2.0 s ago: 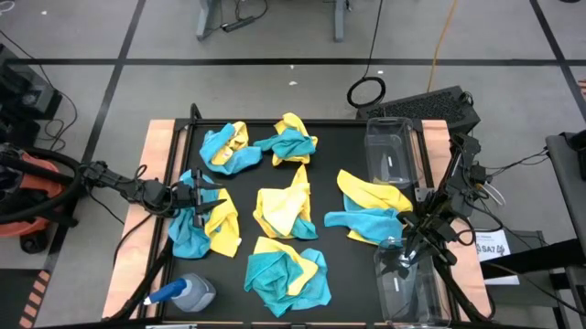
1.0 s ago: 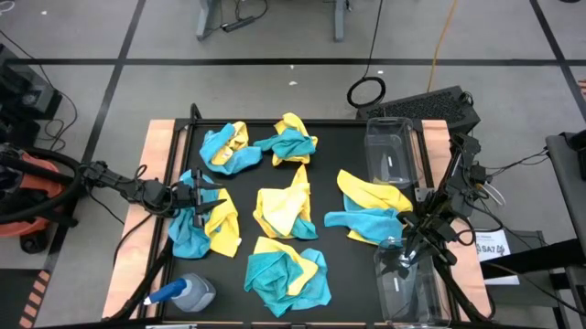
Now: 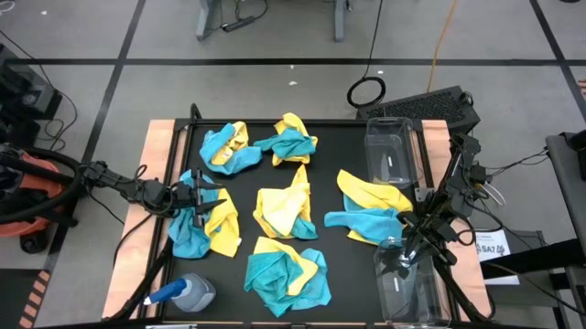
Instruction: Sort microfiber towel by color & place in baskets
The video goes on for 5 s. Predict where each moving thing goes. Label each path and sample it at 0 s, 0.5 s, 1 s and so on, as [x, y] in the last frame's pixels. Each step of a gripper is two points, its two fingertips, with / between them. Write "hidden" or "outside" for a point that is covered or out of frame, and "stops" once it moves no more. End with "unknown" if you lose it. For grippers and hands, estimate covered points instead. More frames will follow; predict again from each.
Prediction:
robot's right gripper: [412, 264]/[407, 258] [411, 262]/[407, 257] [411, 248]/[407, 241] [406, 239]/[401, 228] [398, 244]/[391, 225] [375, 236]/[371, 220] [380, 229]/[377, 215] [381, 226]/[378, 213] [380, 221]/[379, 213] [379, 219]/[379, 218] [365, 215]/[365, 215]

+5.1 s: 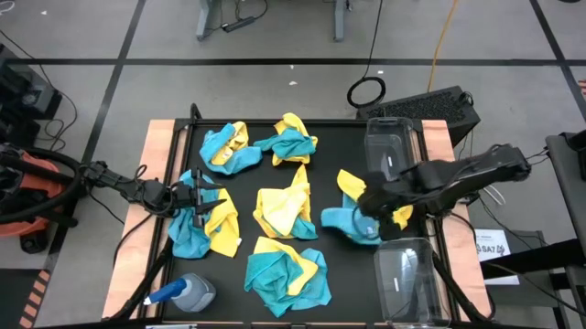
blue microfiber towel: [356, 221] [370, 229] [403, 242] [432, 256] [444, 263] [420, 279] [413, 282] stops
robot's right gripper: [365, 215]/[365, 215] [392, 223]/[392, 223] [441, 232]/[441, 232] [474, 243]/[474, 243] [459, 253]/[459, 253] [437, 273]/[437, 273] [415, 284]/[415, 284] [406, 285]/[406, 285] [404, 285]/[399, 280] [414, 293]/[402, 284] [397, 257]/[389, 245]

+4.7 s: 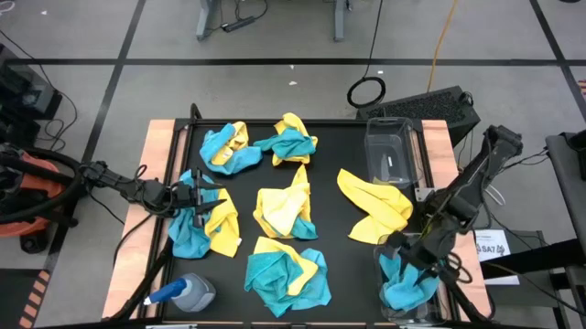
yellow microfiber towel: [376, 206] [376, 206] [376, 206] [376, 206] [376, 206] [376, 206] [376, 206] [376, 206] [375, 207] [373, 211] [362, 211]
robot's right gripper: [413, 285]/[401, 276] [389, 242]/[383, 230] [374, 225]/[370, 214] [369, 215]/[367, 205] [367, 211]/[365, 200] [368, 223]/[366, 212] [370, 213]/[363, 204] [375, 206]/[367, 199] [370, 203]/[368, 201] stops

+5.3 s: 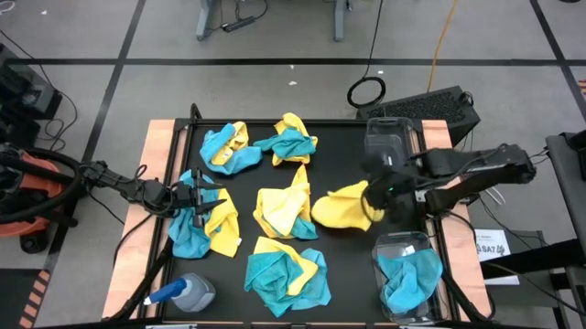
yellow microfiber towel: [349, 207] [362, 168] [385, 142] [388, 152] [388, 158] [389, 161] [389, 165] stops
robot's right gripper: [365, 193]/[365, 193] [378, 150]/[378, 150] [408, 122]/[409, 122] [407, 138]/[407, 138] [398, 154]/[398, 154] [397, 164]/[398, 162] [393, 169]/[397, 159] [381, 166]/[387, 153] [366, 167]/[371, 155] [367, 163]/[372, 154] [371, 156]/[371, 155]

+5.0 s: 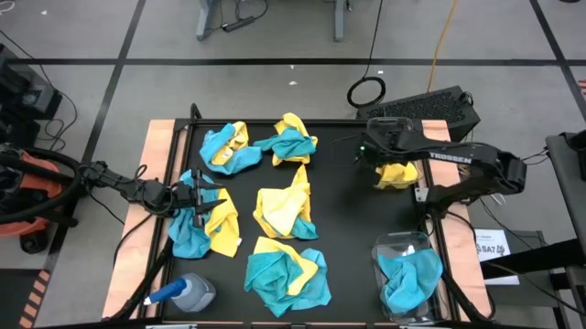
robot's left gripper: [226, 189]/[226, 201] [226, 189]/[226, 201] [226, 189]/[226, 201] [226, 189]/[227, 201] [226, 189]/[227, 201] [226, 189]/[226, 201] [226, 189]/[226, 201] [225, 187]/[226, 200] [223, 185]/[224, 198] [222, 188]/[221, 202] [241, 190]/[241, 204]
robot's right gripper: [371, 156]/[371, 155] [392, 163]/[392, 163] [393, 170]/[393, 170] [390, 169]/[390, 168] [389, 162]/[394, 153] [385, 148]/[390, 139] [367, 175]/[365, 163] [363, 207]/[355, 194] [358, 239]/[349, 228] [347, 256]/[338, 244] [342, 255]/[335, 243]

